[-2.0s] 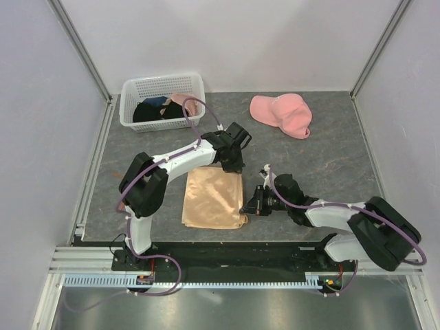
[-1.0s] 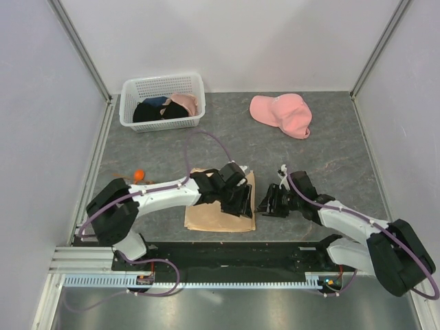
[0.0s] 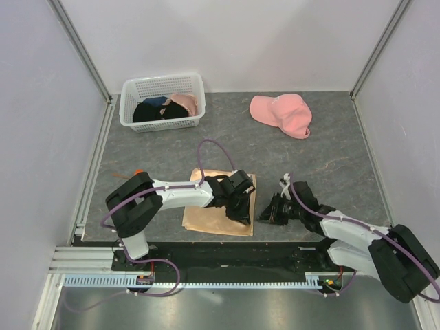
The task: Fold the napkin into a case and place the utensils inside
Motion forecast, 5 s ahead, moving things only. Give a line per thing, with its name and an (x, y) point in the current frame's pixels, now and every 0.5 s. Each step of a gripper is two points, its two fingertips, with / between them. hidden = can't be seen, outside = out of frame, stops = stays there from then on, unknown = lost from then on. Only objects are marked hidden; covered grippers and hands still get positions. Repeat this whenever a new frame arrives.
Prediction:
peach cloth napkin: (220, 203) (220, 203) (224, 205) (229, 201) (235, 197) (245, 195) (245, 195) (244, 195) (243, 196) stops
robot's left gripper: (247, 223)/(249, 223) (248, 226)/(250, 226) (257, 226)/(258, 227) (241, 207)/(247, 207) (206, 191)/(211, 189) (203, 192)/(208, 190) (192, 187)/(197, 184) (186, 187)/(191, 184) (183, 187)/(188, 184) (184, 192)/(193, 186) (193, 189)/(202, 182)
robot's right gripper: (256, 219)/(258, 220) (253, 187)/(254, 187) (253, 179)/(253, 179) (258, 171)/(264, 171) (250, 207)/(253, 207) (261, 189)/(267, 188) (224, 213)/(237, 205) (217, 226)/(229, 218) (221, 224)/(225, 222) (221, 224)/(221, 224) (228, 217)/(228, 217)

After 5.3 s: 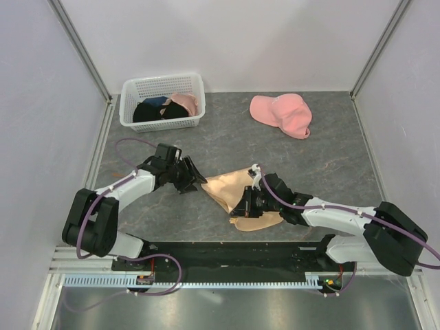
peach cloth napkin: (245, 198) (245, 199) (245, 200) (245, 203) (245, 206) (239, 207) (223, 210) (226, 211) (227, 208) (230, 205) (232, 204)
robot's left gripper: (197, 188)/(206, 181) (202, 186)/(210, 179) (208, 181)/(208, 181) (204, 183)/(204, 183) (210, 184)/(210, 184) (203, 187)/(203, 187) (195, 183)/(195, 183) (205, 187)/(205, 187) (211, 183)/(211, 183) (211, 182)/(212, 182) (209, 178)/(218, 177)
robot's right gripper: (231, 214)/(231, 214) (229, 211)/(229, 211) (231, 216)/(231, 216) (225, 231)/(225, 231) (231, 232)/(231, 232) (223, 236)/(223, 236) (208, 234)/(208, 234) (218, 238)/(218, 238) (221, 246)/(224, 246) (234, 234)/(243, 232) (239, 220)/(251, 218)

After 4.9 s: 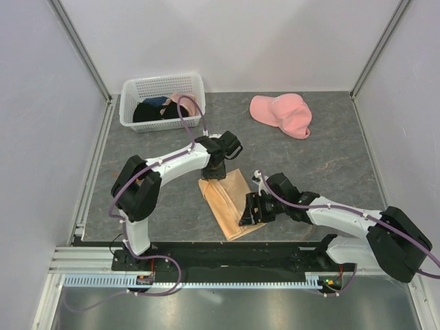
robot's left gripper: (209, 179)/(217, 179) (207, 181)/(208, 181) (218, 193)/(218, 193) (220, 198)/(220, 198) (223, 196)/(224, 196) (206, 176)/(206, 176) (211, 174)/(211, 174) (218, 176)/(218, 176) (220, 173)/(221, 173) (231, 211)/(232, 211) (227, 228)/(227, 228)
robot's right gripper: (240, 224)/(251, 222) (246, 212)/(248, 212) (243, 215)/(244, 215) (244, 215)/(244, 215) (244, 215)/(245, 215) (229, 187)/(234, 187) (231, 180)/(231, 180) (228, 178)/(228, 178) (231, 177)/(232, 177) (241, 200)/(244, 200) (246, 211)/(246, 211)

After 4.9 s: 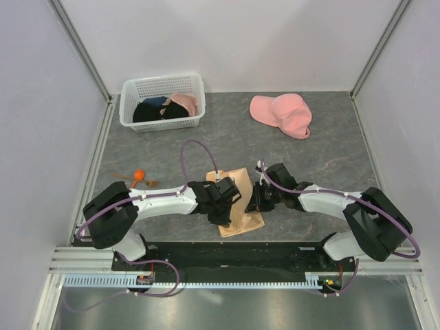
robot's left gripper: (228, 225)/(228, 225) (221, 233)/(221, 233) (217, 214)/(217, 214) (226, 223)/(228, 223) (225, 232)/(229, 232) (225, 231)/(231, 232) (224, 232)/(227, 233) (229, 230)/(229, 230) (229, 232)/(229, 232) (228, 225)/(231, 225) (208, 177)/(208, 177)
robot's right gripper: (246, 211)/(246, 211) (245, 212)/(245, 212) (233, 218)/(237, 217) (230, 226)/(232, 225) (231, 228)/(231, 228) (232, 229)/(232, 229) (231, 229)/(231, 229) (231, 229)/(231, 229) (231, 230)/(231, 230) (234, 221)/(236, 221) (227, 225)/(230, 225)

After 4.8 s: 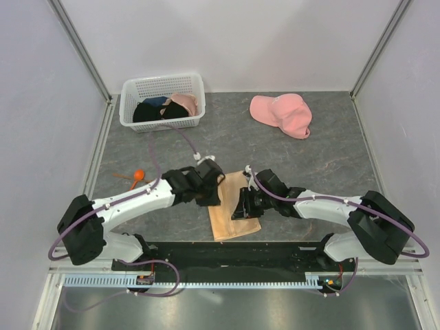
peach cloth napkin: (233, 206) (233, 206) (233, 206) (232, 205) (232, 205) (230, 205) (228, 205) (228, 205) (227, 205) (225, 205) (224, 206)
robot's left gripper: (219, 203)/(219, 203) (214, 173)/(214, 173) (221, 175)/(221, 175) (219, 169)/(223, 169) (237, 182)/(242, 182) (236, 207)/(244, 210) (248, 221)/(260, 227) (245, 223)/(256, 229) (249, 228)/(249, 228) (241, 225)/(241, 225) (239, 226)/(239, 226)
robot's right gripper: (232, 218)/(235, 218) (224, 230)/(226, 229) (224, 234)/(225, 234) (224, 218)/(229, 218) (253, 209)/(263, 210) (249, 222)/(254, 223) (269, 199)/(283, 206) (270, 200)/(286, 207) (268, 200)/(284, 207) (252, 203)/(267, 208) (240, 200)/(251, 206)

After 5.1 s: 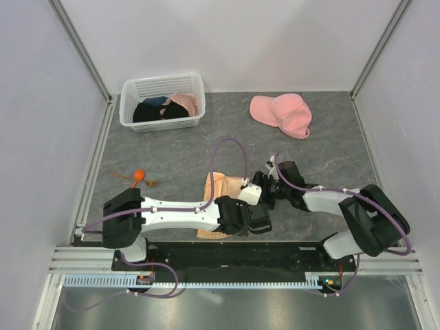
peach cloth napkin: (224, 206) (224, 207) (226, 208) (227, 209) (228, 208) (226, 208) (222, 206) (220, 205) (229, 204) (236, 209) (238, 211)
robot's left gripper: (239, 226)/(239, 226) (237, 226)/(237, 226) (241, 228)/(241, 228) (231, 198)/(233, 198) (217, 187)/(217, 187) (225, 186)/(225, 186) (228, 187)/(228, 187) (223, 190)/(223, 190) (226, 202)/(226, 202) (235, 206)/(235, 206) (222, 203)/(222, 203)
robot's right gripper: (239, 199)/(250, 205) (240, 200)/(247, 203) (245, 198)/(245, 198) (245, 198)/(245, 198) (246, 196)/(246, 196) (240, 193)/(240, 193) (229, 191)/(229, 191) (229, 189)/(229, 189) (229, 189)/(229, 189) (232, 194)/(232, 194) (232, 198)/(232, 198)

